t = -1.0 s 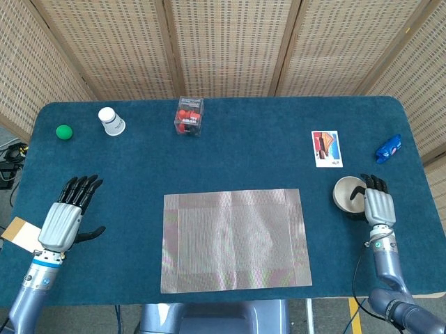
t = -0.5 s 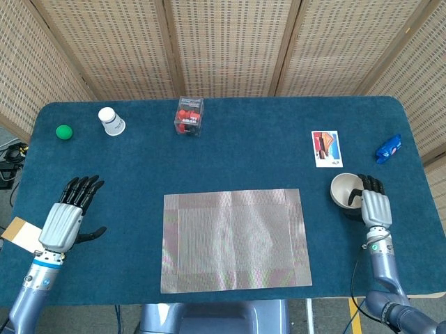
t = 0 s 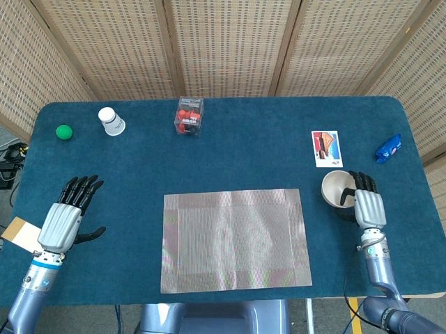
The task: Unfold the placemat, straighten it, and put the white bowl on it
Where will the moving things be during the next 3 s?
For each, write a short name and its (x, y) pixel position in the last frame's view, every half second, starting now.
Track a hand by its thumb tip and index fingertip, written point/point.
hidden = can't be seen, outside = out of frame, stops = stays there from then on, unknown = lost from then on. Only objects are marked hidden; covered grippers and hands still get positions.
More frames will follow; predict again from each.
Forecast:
white bowl: (340, 189) (303, 200) (261, 214) (239, 218) (237, 232) stops
left robot hand: (105, 228)/(103, 182) (104, 227)/(102, 180) (99, 225)/(94, 178) (89, 221)/(80, 174) (86, 219)/(76, 172) (85, 218)/(75, 171) (86, 220)/(77, 173)
right robot hand: (336, 209)/(341, 205) (302, 221)/(307, 216) (263, 236)/(268, 230) (242, 239)/(247, 234) (241, 252)/(239, 233) (263, 246)/(258, 216) (318, 234)/(321, 190)

